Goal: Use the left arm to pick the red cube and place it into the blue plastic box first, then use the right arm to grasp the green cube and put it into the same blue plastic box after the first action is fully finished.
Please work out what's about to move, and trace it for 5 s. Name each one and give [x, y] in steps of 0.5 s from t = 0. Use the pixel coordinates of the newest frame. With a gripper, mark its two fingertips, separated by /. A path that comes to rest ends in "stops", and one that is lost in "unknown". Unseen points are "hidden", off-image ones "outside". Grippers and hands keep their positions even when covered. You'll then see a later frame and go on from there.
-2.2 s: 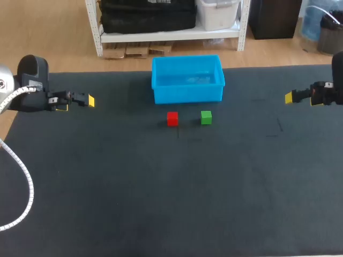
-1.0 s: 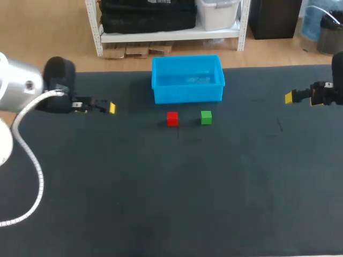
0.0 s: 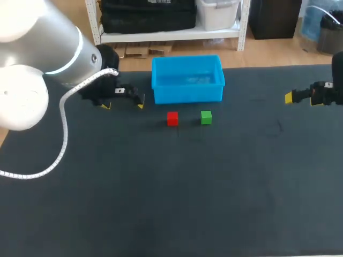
red cube: [173, 119] [173, 119] [173, 119] [173, 119] [173, 119] [173, 119] [173, 119] [174, 111] [170, 100] [164, 89] [165, 84]
left gripper: [110, 108]/[143, 107] [122, 109]/[155, 105] [136, 108]/[169, 105] [146, 110]/[178, 109] [152, 116]/[183, 115] [156, 121]/[186, 119] [163, 122]/[182, 121] [168, 114]/[180, 114] [165, 103]/[177, 102] [159, 92]/[171, 91] [159, 87]/[172, 86]

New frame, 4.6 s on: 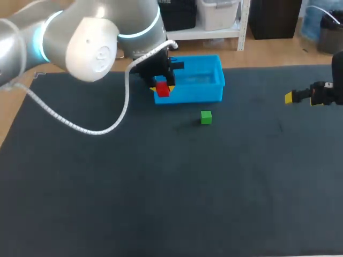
red cube: [162, 89] [165, 83] [172, 72] [176, 66] [176, 69] [177, 74] [178, 78] [180, 81] stops
left gripper: [157, 92]/[170, 91] [160, 86]/[172, 85] [167, 74]/[178, 74] [171, 68]/[182, 68] [171, 70]/[182, 70] [162, 74]/[176, 74] [142, 80]/[161, 80] [121, 86]/[146, 86] [102, 99]/[131, 98] [91, 114]/[121, 113] [93, 113]/[122, 112]

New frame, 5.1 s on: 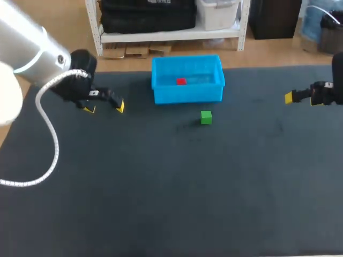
right gripper: [286, 100]/[311, 103] [263, 98]/[291, 99] [240, 96]/[271, 96] [229, 96]/[260, 96] [225, 98]/[256, 99] [217, 101]/[248, 102] [206, 106]/[236, 106] [196, 110]/[225, 110] [193, 118]/[222, 116] [194, 121]/[221, 119] [202, 122]/[216, 121]

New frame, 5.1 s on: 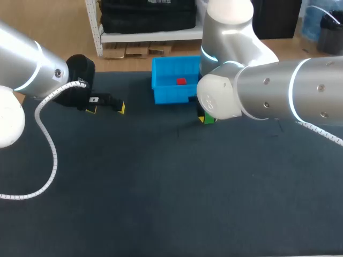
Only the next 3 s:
green cube: [210, 117] hidden hidden hidden [207, 73] [207, 67] [206, 65]
right gripper: [204, 123]/[215, 121] [203, 107]/[215, 106] [202, 92]/[215, 91] [201, 81]/[214, 80] [201, 78]/[213, 76] [201, 71]/[213, 69] [200, 69]/[212, 66]

